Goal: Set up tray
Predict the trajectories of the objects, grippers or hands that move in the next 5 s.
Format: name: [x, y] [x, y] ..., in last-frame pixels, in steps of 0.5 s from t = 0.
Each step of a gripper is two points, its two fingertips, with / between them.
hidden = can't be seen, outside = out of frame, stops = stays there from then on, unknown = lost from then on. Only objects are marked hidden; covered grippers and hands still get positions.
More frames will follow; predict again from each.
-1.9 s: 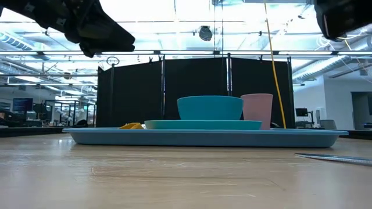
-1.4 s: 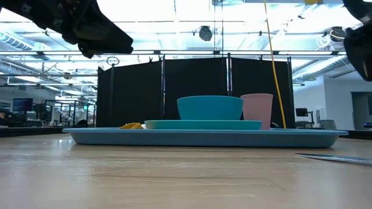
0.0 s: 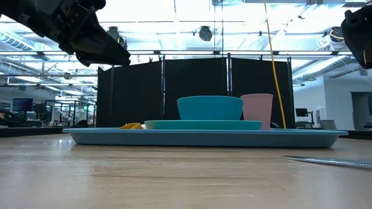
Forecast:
knife with cream handle: [353, 163] [350, 159] [349, 148] [329, 106] [266, 50] [193, 12] [156, 3] [142, 1] [138, 2] stops
robot's left gripper: [129, 62]/[128, 56] [129, 64]/[127, 57] [126, 67]/[124, 59] [126, 66]/[124, 58] [122, 47]/[116, 37] [113, 9]/outside [121, 5]/outside [125, 10]/outside [136, 11]/outside [144, 16]/[145, 3] [143, 14]/[144, 8]
robot's right gripper: outside outside outside [364, 122]/[366, 126] [238, 58]/[240, 62] outside outside outside outside outside outside

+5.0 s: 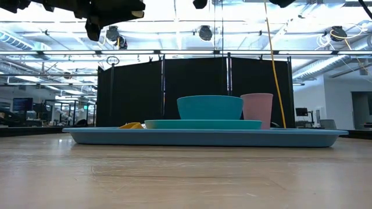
knife with cream handle: [138, 5] [138, 3] [120, 3] [113, 2] hidden hidden hidden [114, 17] [118, 36] [119, 48] [118, 60]
robot's left gripper: [143, 14]/[144, 8] [143, 7]/[143, 3] [127, 9]/[126, 4] [120, 4]/outside outside outside outside [114, 36]/[113, 30] [117, 51]/[116, 45] [117, 56]/[117, 50] [119, 69]/[120, 64]
robot's right gripper: outside outside outside outside outside outside [305, 7]/[305, 7] stops

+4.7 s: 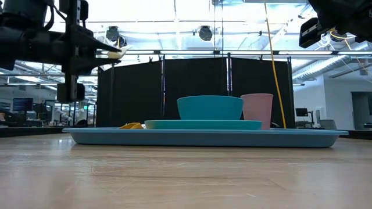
knife with cream handle: [119, 53] [117, 65] [115, 76] [113, 88] [111, 100] [115, 105] [123, 117] [134, 121] [139, 119] [142, 118] [146, 116]
light blue tray: [205, 137] [205, 137] [205, 137] [205, 137] [205, 137] [205, 137] [205, 137] [212, 137] [216, 137] [218, 137] [220, 137]
teal plate: [203, 125] [203, 125] [203, 125] [203, 125] [203, 125] [203, 125] [203, 125] [208, 125] [211, 125] [213, 125] [215, 125]
blue bowl: [210, 110] [210, 110] [210, 110] [210, 110] [210, 110] [210, 110] [210, 110] [214, 110] [217, 110] [219, 110] [221, 110]
yellow napkin: [132, 127] [132, 127] [132, 127] [132, 127] [132, 127] [132, 127] [132, 127] [139, 127] [142, 127] [144, 127] [146, 127]
robot's left gripper: [119, 59]/[119, 53] [118, 68]/[119, 63] [112, 79]/[114, 73] [108, 86]/[111, 81] [103, 99]/[107, 94] [106, 107]/[109, 102] [111, 121]/[116, 116] [129, 124]/[133, 119] [132, 120]/[135, 116] [135, 118]/[139, 114] [140, 117]/[144, 113]

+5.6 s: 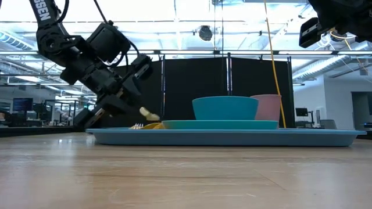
light blue tray: [226, 137] [226, 137] [228, 137] [231, 137] stops
robot's left gripper: [146, 117]/[150, 113] [146, 121]/[149, 117] [142, 125]/[150, 117] [147, 122]/[153, 114] [165, 81]/[166, 77] [161, 33]/[161, 33] [138, 56]/[137, 55] [112, 36]/[112, 35] [93, 32]/[92, 30] [79, 25]/[78, 23] [78, 35]/[77, 34]

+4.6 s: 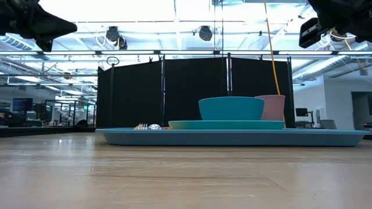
robot's left gripper: [78, 27]/[77, 26] [78, 35]/[77, 34] stops

